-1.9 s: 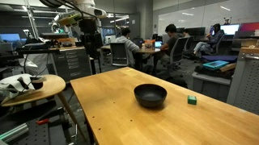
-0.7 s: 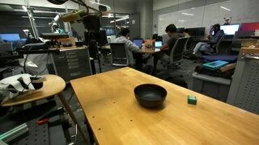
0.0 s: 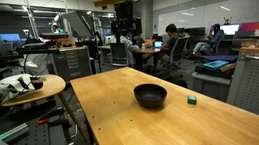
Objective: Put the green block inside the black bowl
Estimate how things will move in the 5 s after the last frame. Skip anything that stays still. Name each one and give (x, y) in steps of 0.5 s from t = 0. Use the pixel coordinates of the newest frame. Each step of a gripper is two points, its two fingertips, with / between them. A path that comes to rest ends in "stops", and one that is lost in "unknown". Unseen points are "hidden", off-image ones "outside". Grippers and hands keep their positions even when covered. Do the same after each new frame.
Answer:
green block: (192, 100) (192, 100) (192, 100) (192, 100) (192, 100) (192, 100) (192, 100) (192, 100) (193, 100) (195, 98) (194, 91)
gripper: (135, 45)/(120, 44) (162, 51)/(142, 50) (183, 62)/(162, 61) (192, 74)/(172, 73) (196, 84)/(176, 83) (197, 92)/(178, 90) (197, 98)/(178, 96) (198, 100)/(183, 98) (197, 99)/(189, 98) (199, 98)/(191, 97) (201, 93)/(192, 93)

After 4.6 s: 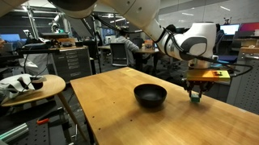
green block: (195, 98) (194, 89) (193, 80) (182, 75) (166, 73) (151, 73) (146, 77) (145, 83) (144, 87) (145, 92) (149, 94)
gripper: (200, 97)/(191, 97) (201, 91)/(192, 91) (199, 80)/(190, 81) (191, 71)/(182, 72) (172, 67)/(164, 68) (155, 71)/(148, 72) (150, 77)/(144, 76) (148, 82)/(142, 80) (147, 87)/(142, 84) (148, 93)/(143, 90) (152, 94)/(147, 90)

